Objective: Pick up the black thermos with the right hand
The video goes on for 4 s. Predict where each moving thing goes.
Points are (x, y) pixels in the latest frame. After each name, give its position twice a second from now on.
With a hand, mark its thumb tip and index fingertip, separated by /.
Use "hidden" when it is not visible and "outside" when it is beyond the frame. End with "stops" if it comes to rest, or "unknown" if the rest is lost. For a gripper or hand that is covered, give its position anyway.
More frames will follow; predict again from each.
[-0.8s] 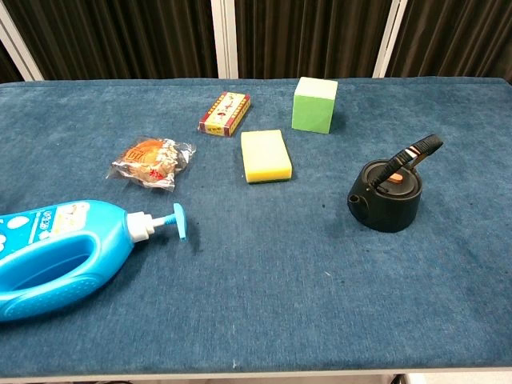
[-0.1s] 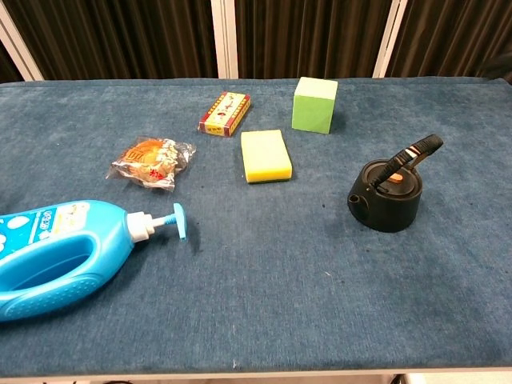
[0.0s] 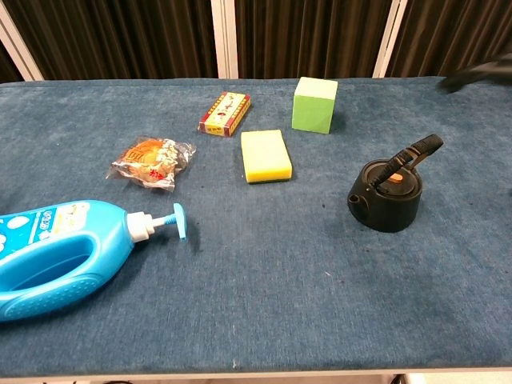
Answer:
black kettle-style thermos: (389, 190) (389, 190) (389, 190) (389, 192) (392, 194) (402, 191) (415, 178) (422, 165) (421, 164)
right robot hand: (510, 172)/(441, 88) (462, 194)/(415, 136) (434, 213)/(411, 175) (438, 228)/(436, 194) (430, 232)/(448, 187) (396, 206)/(445, 166) (384, 164)/(453, 140) (391, 139)/(465, 122) (393, 141)/(466, 121)

